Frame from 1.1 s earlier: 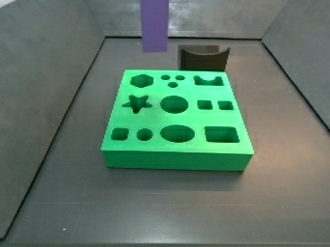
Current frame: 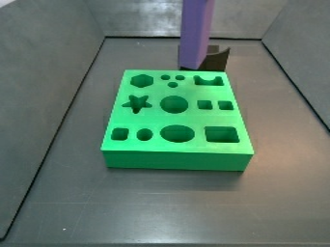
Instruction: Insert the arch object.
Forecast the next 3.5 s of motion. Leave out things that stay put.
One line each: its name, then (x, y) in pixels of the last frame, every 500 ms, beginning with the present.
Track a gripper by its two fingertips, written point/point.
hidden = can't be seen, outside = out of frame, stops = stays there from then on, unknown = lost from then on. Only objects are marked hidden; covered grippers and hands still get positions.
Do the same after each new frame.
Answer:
purple arch block: (196, 27) (207, 32) (215, 38) (217, 44) (218, 40) (218, 44) (217, 54) (213, 67)
robot gripper: outside outside (215, 28)/(201, 19) (210, 34)/(203, 24) (208, 29)/(206, 20) (208, 33)/(206, 24) (208, 44)/(206, 34) (204, 58)/(202, 48)

